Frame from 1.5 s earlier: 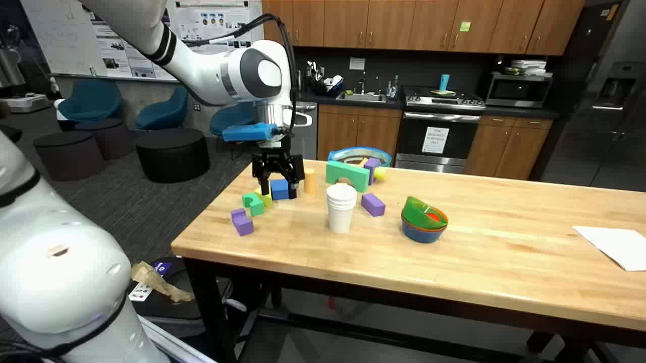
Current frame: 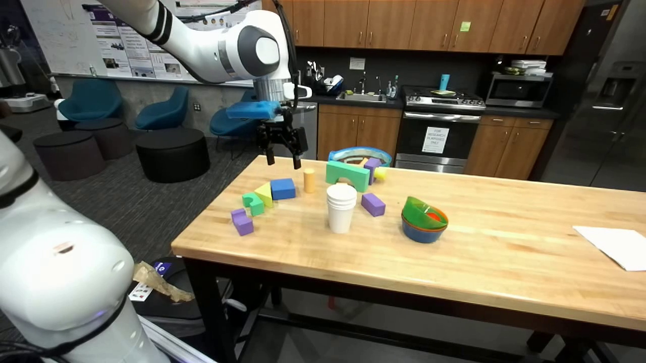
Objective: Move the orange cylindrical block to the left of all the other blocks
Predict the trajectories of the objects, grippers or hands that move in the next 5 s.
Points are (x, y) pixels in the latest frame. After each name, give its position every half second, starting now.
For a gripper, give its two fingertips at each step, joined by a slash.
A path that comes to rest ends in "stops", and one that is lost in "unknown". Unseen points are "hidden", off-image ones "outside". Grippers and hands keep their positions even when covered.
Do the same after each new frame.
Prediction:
gripper: (297, 171)/(273, 167) (302, 159)/(278, 154) (302, 159)/(277, 154) (295, 159)/(272, 155) (304, 160)/(284, 155) (310, 166)/(292, 159) (315, 167)/(298, 160) (315, 169)/(298, 162) (317, 175)/(300, 167) (317, 179)/(301, 170) (321, 179)/(304, 170)

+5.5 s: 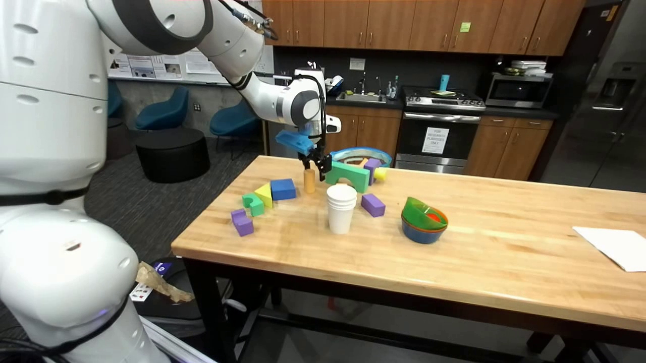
orange cylindrical block: (310, 180) (310, 180) (310, 180) (311, 181) (310, 181) (309, 181) (310, 179) (315, 170) (336, 148) (373, 143) (386, 150)
gripper: (321, 180)/(307, 173) (317, 178)/(312, 176) (315, 175)/(313, 174) (320, 178)/(309, 173) (323, 178)/(305, 170) (317, 181)/(305, 175) (312, 182)/(305, 178) (318, 173)/(310, 169) (341, 147)/(331, 145) (380, 142)/(369, 139) (388, 150)/(377, 146)

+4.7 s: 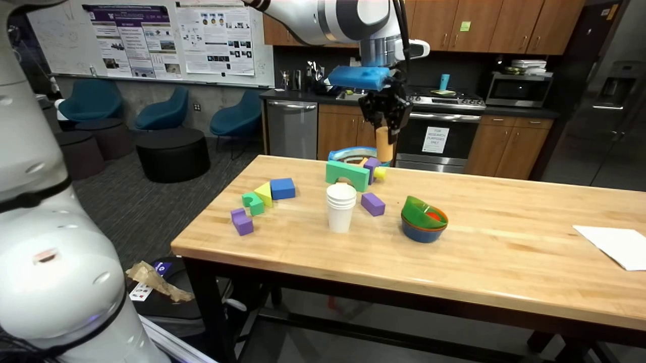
orange cylindrical block: (385, 144) (387, 155) (396, 167) (401, 178) (401, 181) (401, 182) (401, 183) (409, 198) stops
gripper: (391, 145)/(379, 142) (388, 155)/(377, 152) (401, 167)/(390, 164) (407, 179)/(396, 175) (407, 184)/(396, 179) (407, 183)/(396, 178) (406, 183)/(395, 179) (408, 183)/(391, 176) (412, 182)/(387, 172) (410, 177)/(384, 168) (379, 147)/(353, 142)

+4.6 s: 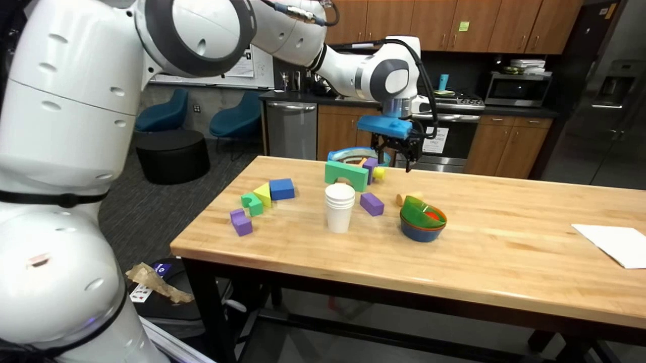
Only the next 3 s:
gripper: (406, 172)/(381, 164) (371, 143)/(345, 138) (340, 134)/(314, 129) (324, 132)/(298, 127) stops

